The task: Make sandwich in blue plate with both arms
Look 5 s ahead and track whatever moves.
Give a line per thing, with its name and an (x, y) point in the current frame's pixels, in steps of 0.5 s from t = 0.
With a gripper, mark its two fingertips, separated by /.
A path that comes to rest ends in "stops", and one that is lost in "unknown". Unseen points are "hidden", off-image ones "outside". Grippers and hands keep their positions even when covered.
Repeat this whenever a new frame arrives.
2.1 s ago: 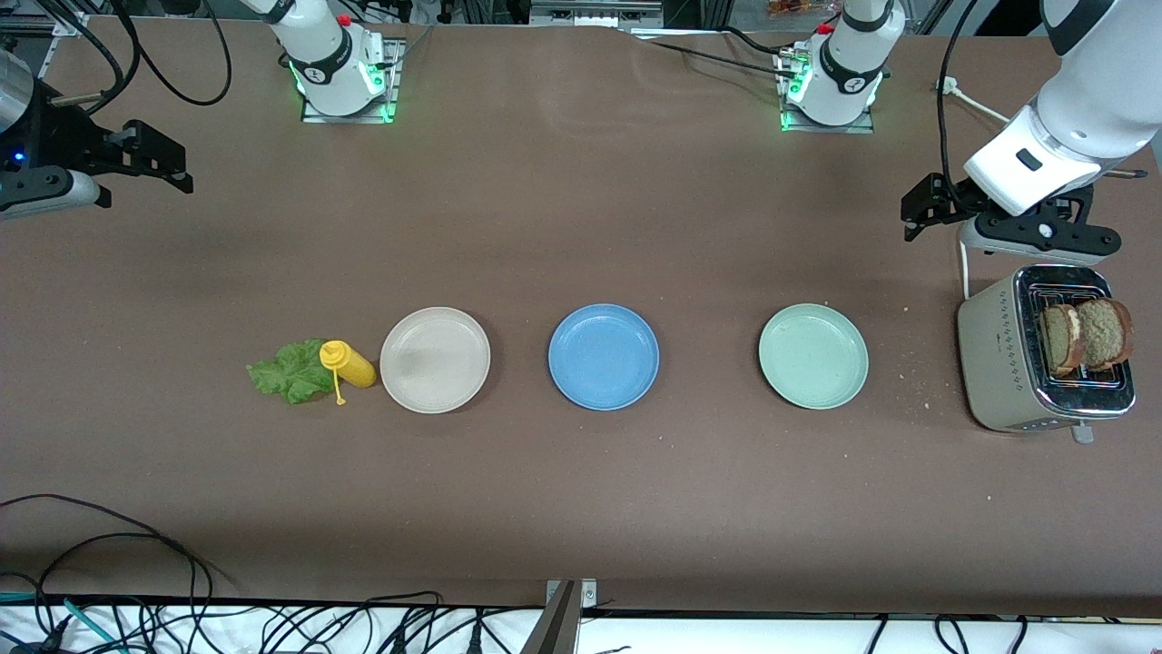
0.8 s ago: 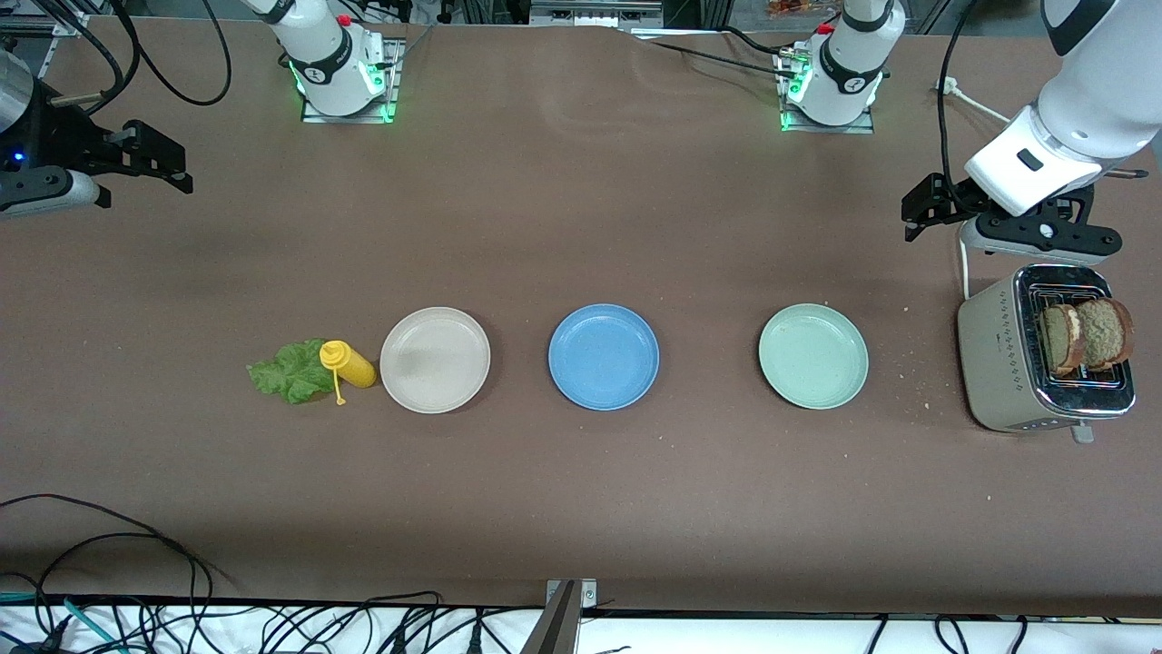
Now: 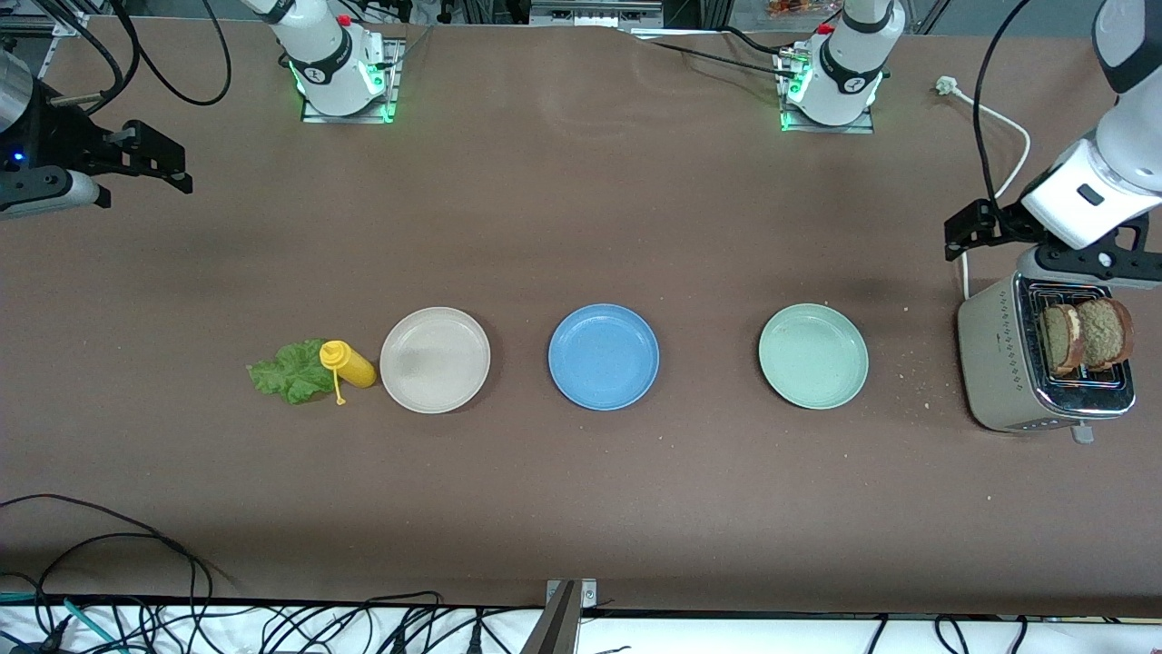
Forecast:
brown bread slice: (1062, 340) (1062, 340) (1062, 340) (1062, 340) (1061, 340) (1061, 338) (1046, 344) (856, 337) (684, 312) (608, 325) (612, 352)
robot's left gripper: (948, 252)/(1021, 259) (996, 288)/(1067, 299) (1033, 341)/(1100, 349) (1041, 342)/(1102, 352) (1040, 342)/(1075, 348) (1066, 349)/(1076, 351) (1077, 333)/(1084, 335) (901, 324)/(907, 328) (680, 297)/(684, 300) (611, 325)/(614, 326) (629, 359)/(631, 361)

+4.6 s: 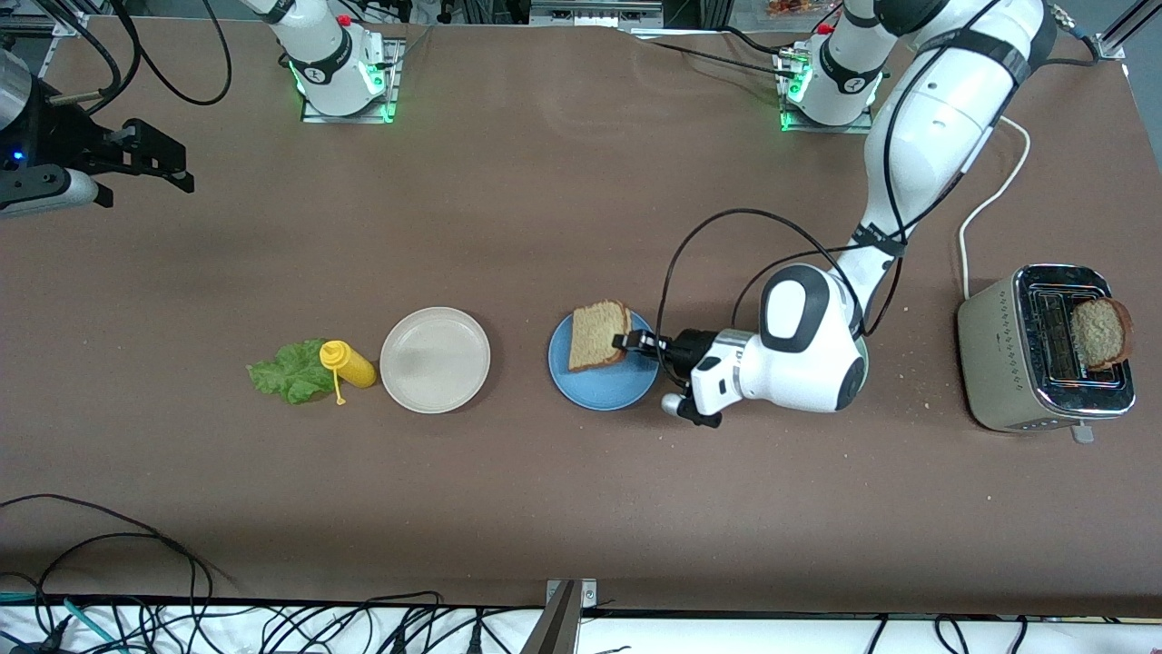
brown bread slice: (599, 336) (608, 352) stops
robot's left gripper: (609, 336)/(612, 338) (624, 359)/(626, 360) (619, 358)/(627, 366) (657, 361)/(682, 387) (722, 344)/(767, 372) (837, 292)/(902, 322) (911, 238)/(990, 260) (900, 225)/(974, 246) (915, 226)/(989, 245) stops
robot's right gripper: (113, 199)/(188, 186) (113, 199)/(188, 186) (101, 201)/(176, 190) (101, 203)/(175, 192) (99, 203)/(173, 193) (81, 212)/(156, 203) (98, 242)/(171, 234) (163, 307)/(227, 300) (197, 364)/(256, 357) (237, 387)/(289, 379) (271, 396)/(317, 386)

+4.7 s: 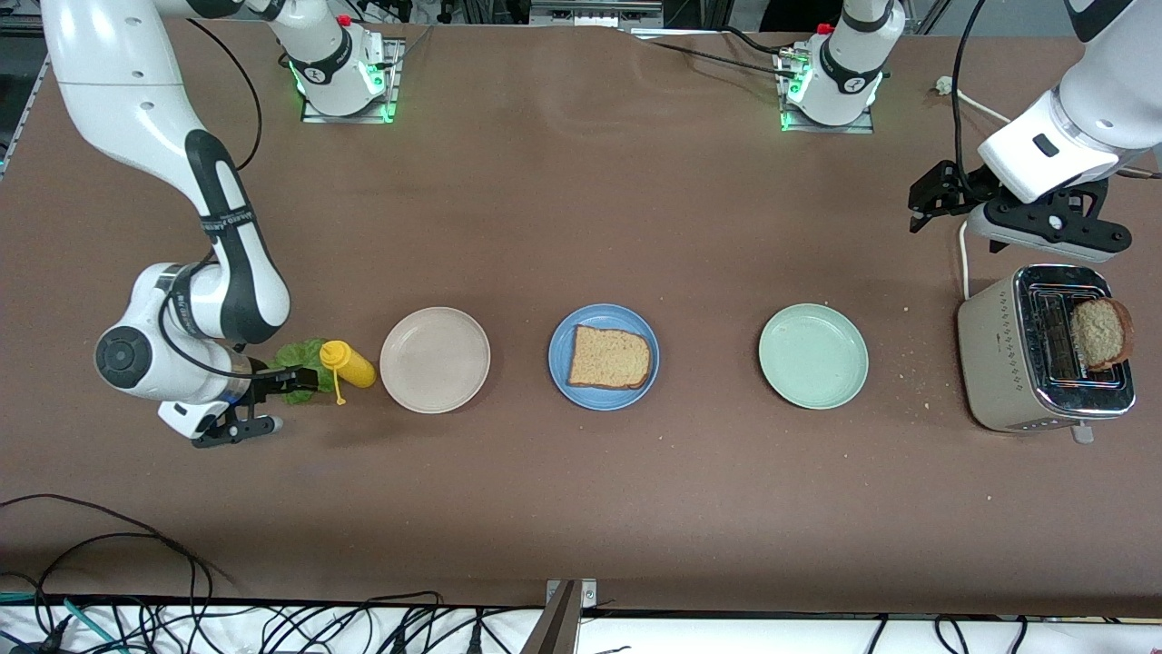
green lettuce leaf: (294, 372) (295, 370) (296, 368) (296, 347) (284, 321) (287, 300) (343, 289) (453, 296) (552, 319) (603, 332) (616, 344)
robot's right gripper: (260, 396)/(308, 386) (277, 394)/(316, 386) (293, 392)/(298, 390) (280, 367)/(282, 366) (263, 341)/(264, 340) (249, 320)/(251, 320) (324, 307)/(326, 306) (427, 317)/(428, 317) (534, 337)/(536, 337) (595, 339)/(597, 339) (601, 346)/(602, 347)

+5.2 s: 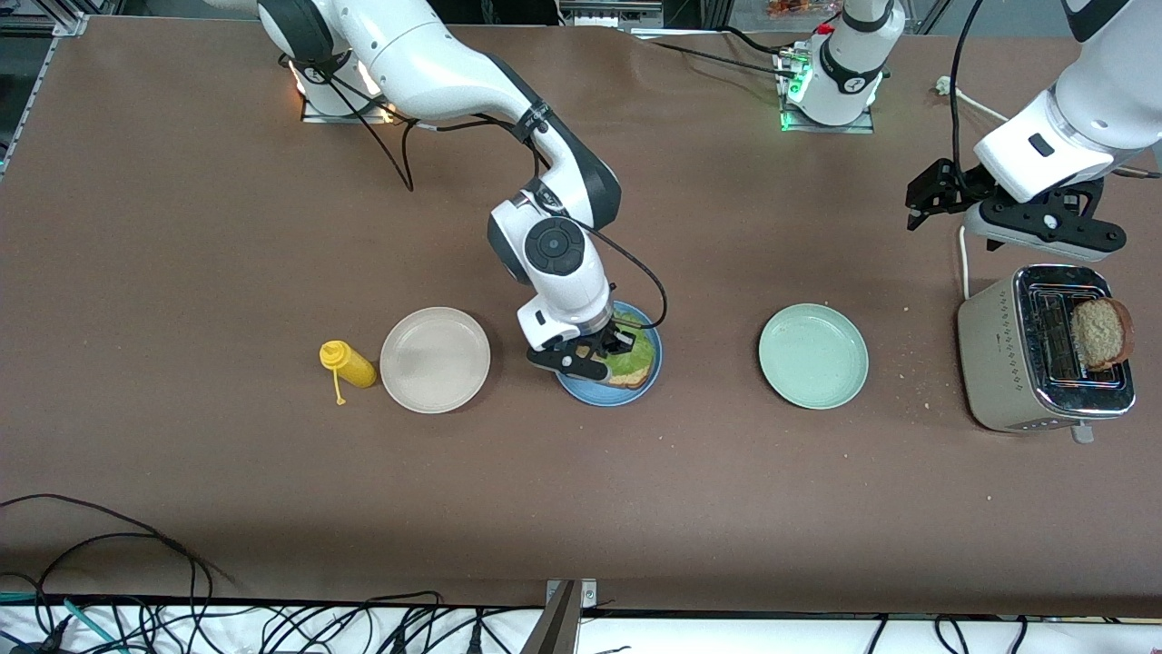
robot's right gripper: (601, 353)/(603, 354) (599, 361)/(600, 362) (579, 374)/(591, 376) (553, 375)/(594, 382) (527, 373)/(579, 379) (435, 372)/(492, 370) (347, 364)/(405, 352) (278, 373)/(328, 341) (245, 368)/(275, 318) (258, 377)/(267, 324) (288, 387)/(287, 335)

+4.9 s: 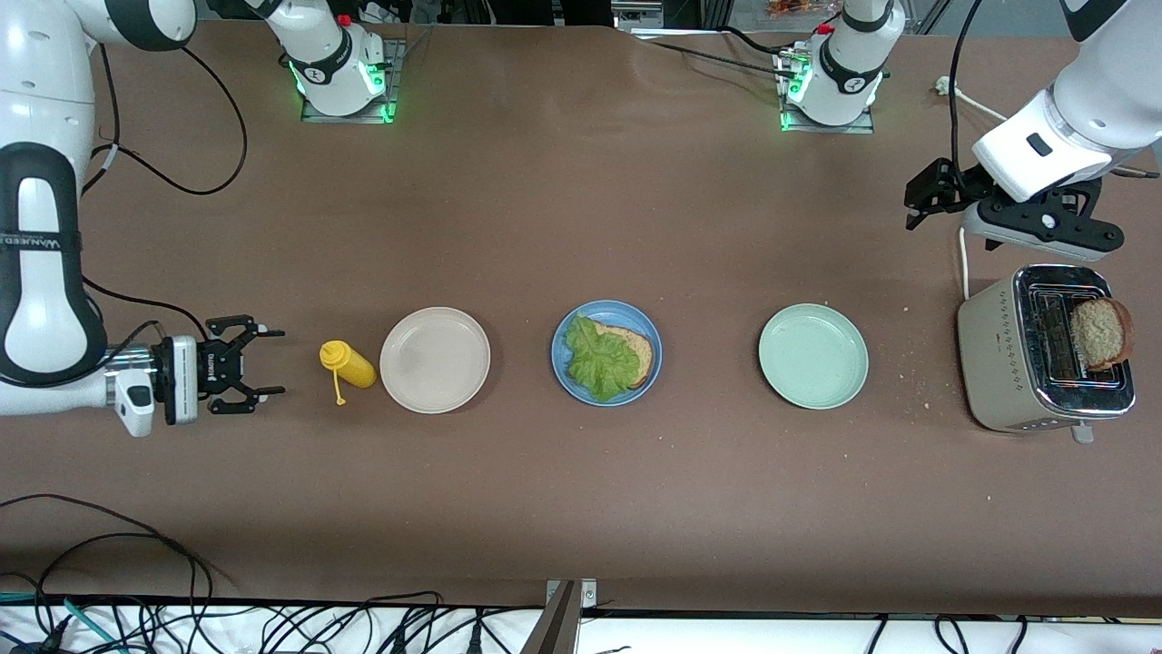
yellow mustard bottle: (349, 365) (349, 365) (349, 365) (350, 369) (350, 382) (346, 382) (382, 369) (429, 353) (460, 337) (475, 321) (508, 308)
robot's right gripper: (283, 386)/(283, 335) (324, 388)/(320, 339) (343, 389)/(337, 340) (357, 395)/(354, 350) (365, 386)/(364, 369) (351, 382)/(352, 375) (381, 362)/(382, 357) (416, 343)/(418, 339) (440, 331)/(443, 327) (475, 311)/(478, 307) (495, 309)/(498, 305)

